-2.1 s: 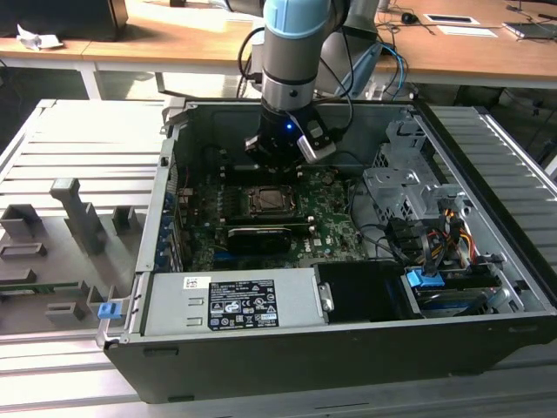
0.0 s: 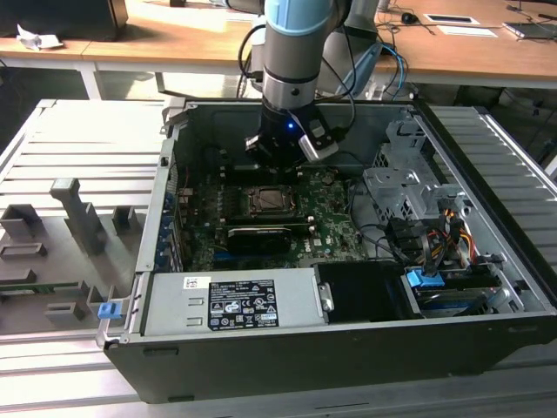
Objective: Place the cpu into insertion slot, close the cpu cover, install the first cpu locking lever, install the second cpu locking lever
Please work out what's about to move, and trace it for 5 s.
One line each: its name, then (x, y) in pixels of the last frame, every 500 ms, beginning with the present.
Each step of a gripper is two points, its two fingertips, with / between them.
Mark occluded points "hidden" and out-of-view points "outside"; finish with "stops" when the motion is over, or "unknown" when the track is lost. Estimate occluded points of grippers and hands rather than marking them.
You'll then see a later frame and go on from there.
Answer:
gripper: (279, 182)/(279, 182) (280, 181)/(279, 181) (280, 183)/(279, 183) (280, 183)/(280, 183) (281, 172)/(281, 172) (282, 176)/(282, 176) (282, 180)/(282, 180) (283, 182)/(283, 182) (283, 186)/(283, 186) (282, 189)/(281, 189) (282, 193)/(281, 193)

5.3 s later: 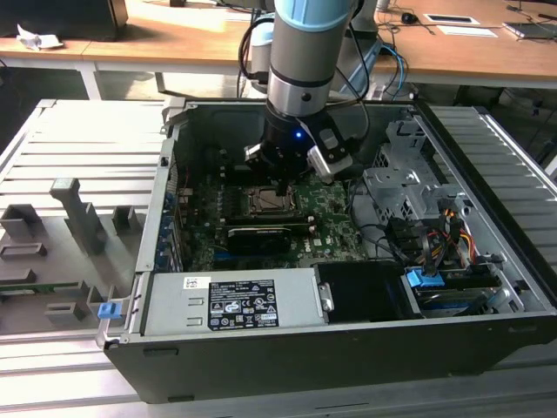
gripper: (282, 195)/(281, 195) (282, 197)/(282, 197) (282, 198)/(282, 198) (283, 200)/(282, 200) (282, 202)/(281, 202) (281, 203)/(280, 203) (279, 204)/(278, 204) (274, 204)/(274, 204) (267, 207)/(267, 207) stops

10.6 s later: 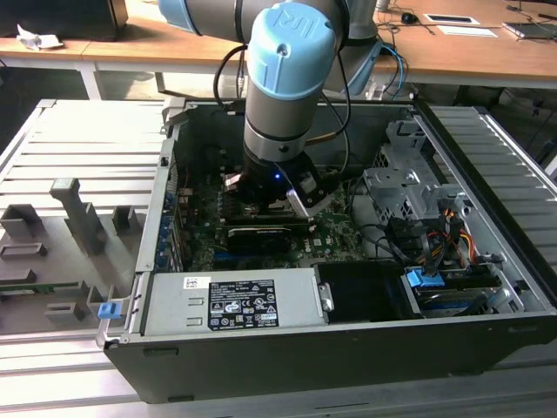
gripper: (263, 211)/(263, 212) (263, 212)/(263, 212) (260, 212)/(259, 212) (252, 211)/(251, 211) stops

